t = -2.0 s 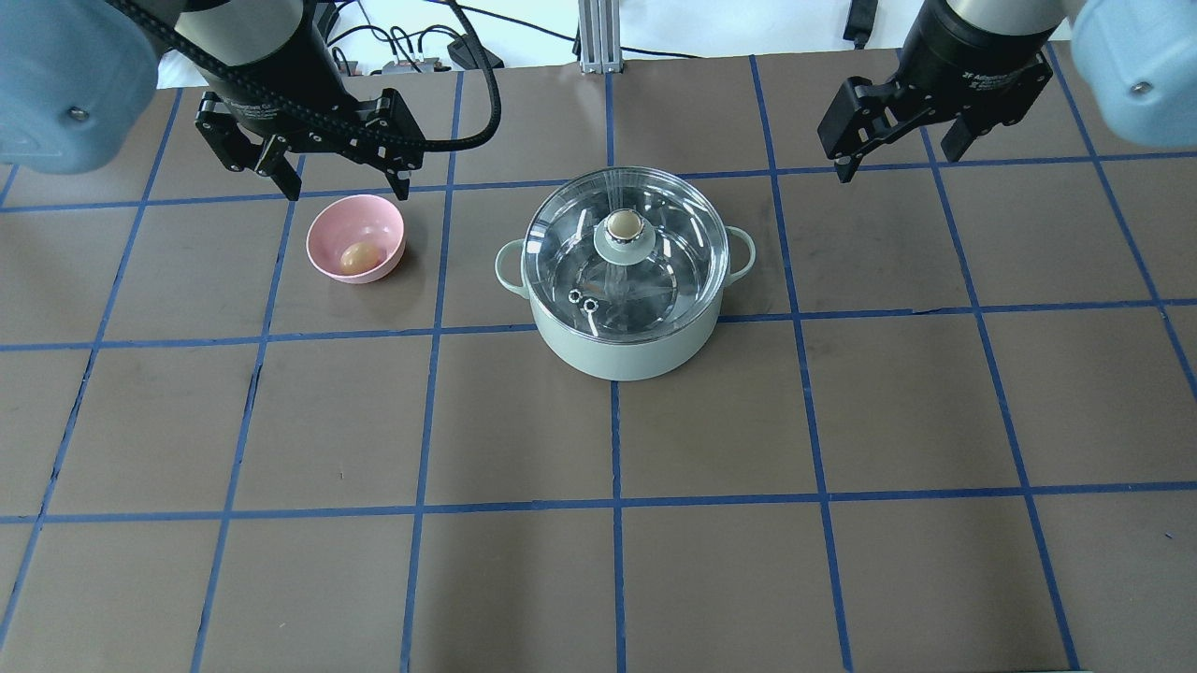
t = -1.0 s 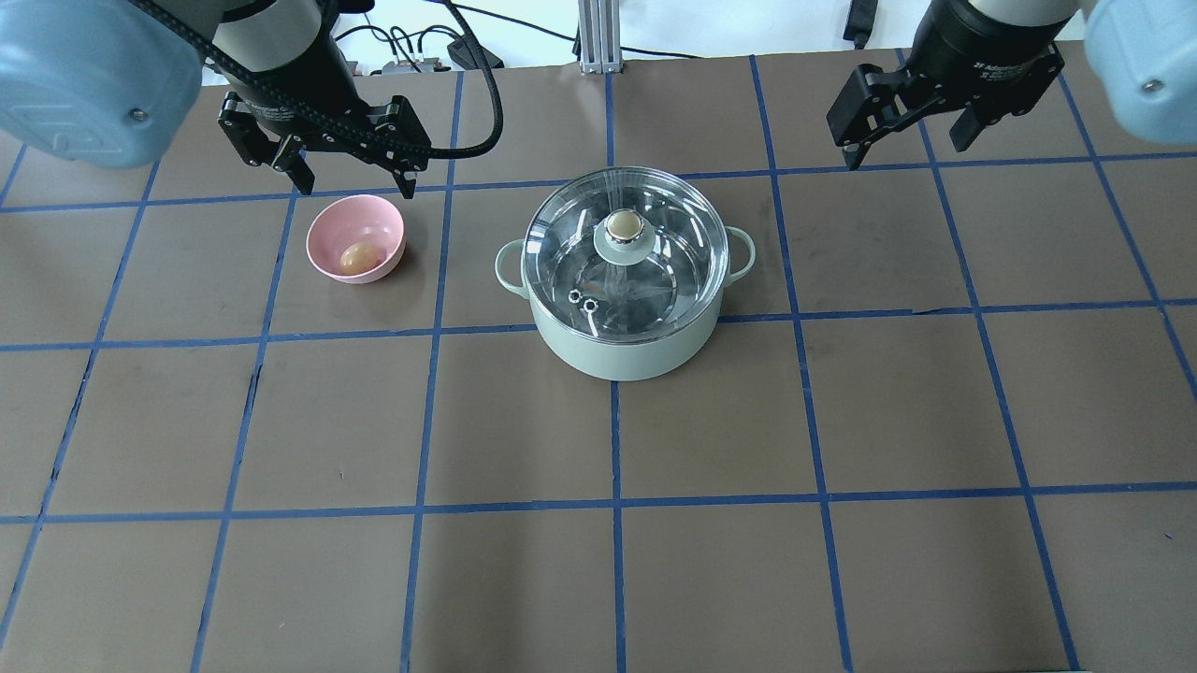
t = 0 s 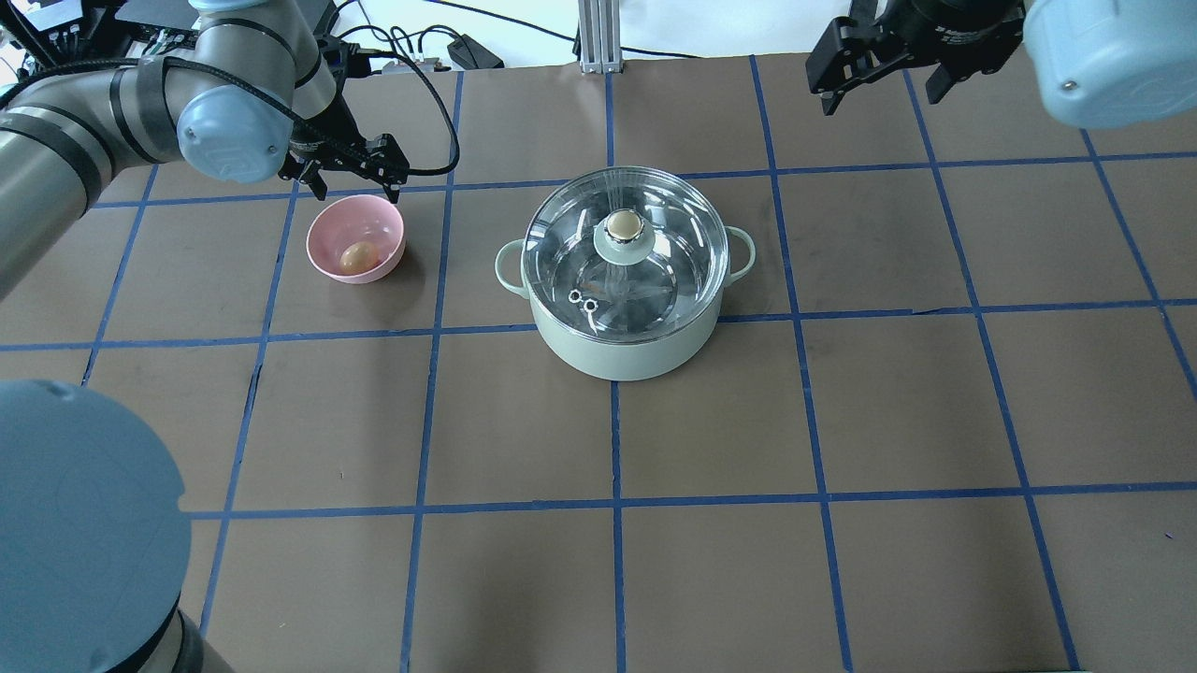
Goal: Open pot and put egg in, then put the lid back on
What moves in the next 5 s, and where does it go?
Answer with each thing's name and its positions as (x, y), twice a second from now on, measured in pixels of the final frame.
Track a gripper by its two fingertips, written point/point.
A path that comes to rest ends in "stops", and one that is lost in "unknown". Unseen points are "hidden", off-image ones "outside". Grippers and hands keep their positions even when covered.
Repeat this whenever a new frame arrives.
brown egg: (359, 256) (359, 256) (359, 256) (359, 256) (359, 256) (358, 255) (355, 246) (349, 220) (373, 212) (404, 208) (430, 206)
glass pot lid: (625, 252) (625, 252) (625, 252) (625, 252) (625, 252) (625, 252) (625, 252) (625, 252) (671, 230) (728, 202) (774, 181)
robot's left gripper: (328, 195)/(395, 197) (335, 223)/(397, 224) (314, 235)/(375, 233) (326, 241)/(386, 237) (333, 255)/(390, 251) (349, 260)/(382, 258) (345, 248)/(376, 247) (334, 217)/(367, 215) (354, 198)/(389, 197) (362, 196)/(398, 195) (435, 203)/(473, 200)
robot's right gripper: (833, 111)/(926, 104) (719, 115)/(803, 114) (641, 159)/(719, 165) (609, 191)/(683, 199) (596, 205)/(668, 212) (600, 211)/(664, 217) (600, 214)/(664, 221) (596, 217)/(655, 224) (610, 230)/(649, 233) (645, 194)/(687, 193) (784, 144)/(827, 141)

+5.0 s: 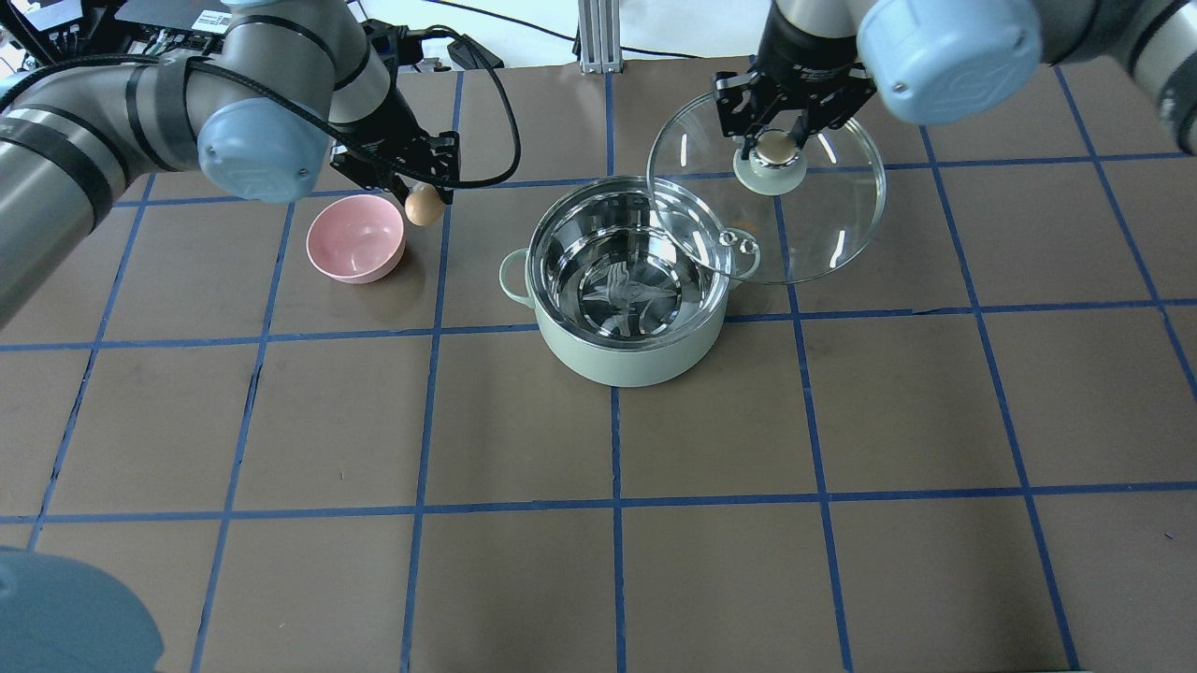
brown egg: (425, 206) (516, 216) (627, 237) (627, 251) (629, 262) (628, 263) (622, 259) (610, 253) (600, 248) stops
glass pot lid: (767, 183) (869, 161) (975, 153) (990, 157) (995, 159) (982, 157) (926, 158) (791, 174) (673, 211) (643, 233) (632, 249)
robot's left gripper: (427, 202)/(464, 199) (552, 209)/(591, 205) (611, 236)/(648, 235) (611, 253)/(647, 252) (605, 252)/(654, 251) (591, 237)/(663, 234) (521, 230)/(606, 223) (358, 240)/(458, 230) (287, 236)/(385, 232) stops
robot's right gripper: (771, 147)/(814, 145) (894, 123)/(937, 120) (958, 126)/(1001, 122) (977, 132)/(1021, 126) (973, 131)/(1017, 125) (971, 129)/(1016, 125) (920, 124)/(966, 126) (781, 132)/(826, 136) (654, 172)/(695, 180) (622, 201)/(660, 211) (617, 209)/(654, 220)

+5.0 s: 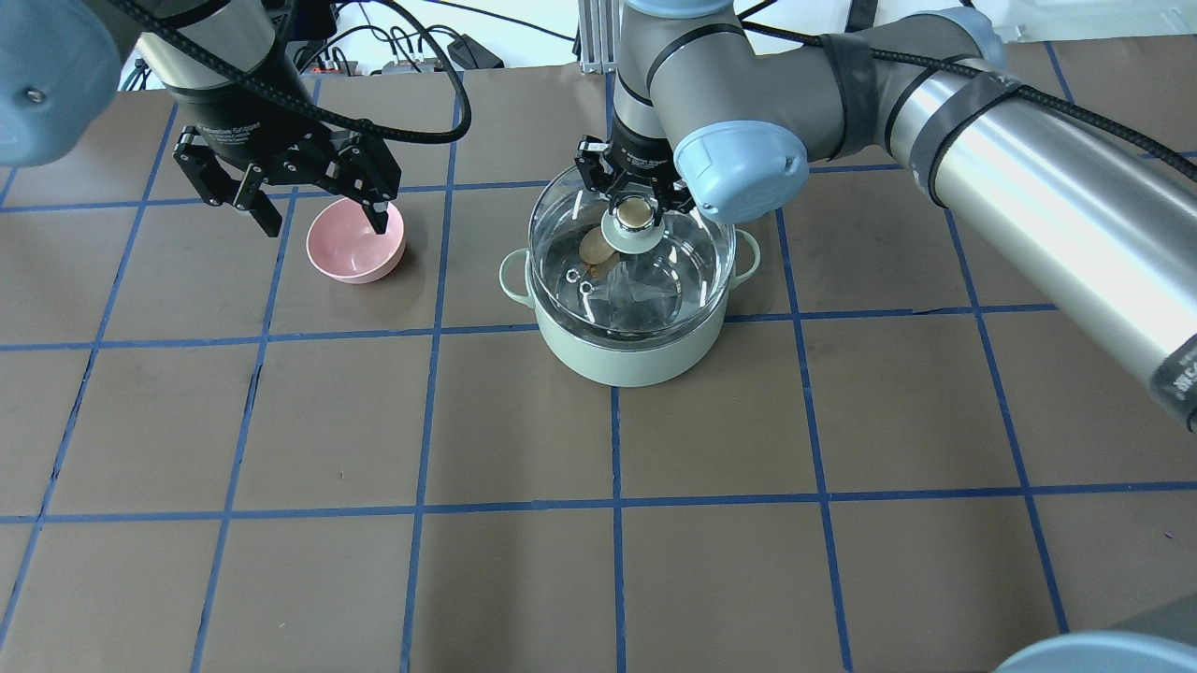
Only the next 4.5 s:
robot's right gripper: (617, 209)/(654, 220) (615, 212)/(653, 222) (615, 216)/(653, 226) (614, 219)/(654, 230) (605, 205)/(674, 221) (702, 143)/(786, 143) (835, 126)/(933, 117) (841, 138)/(940, 131) stops

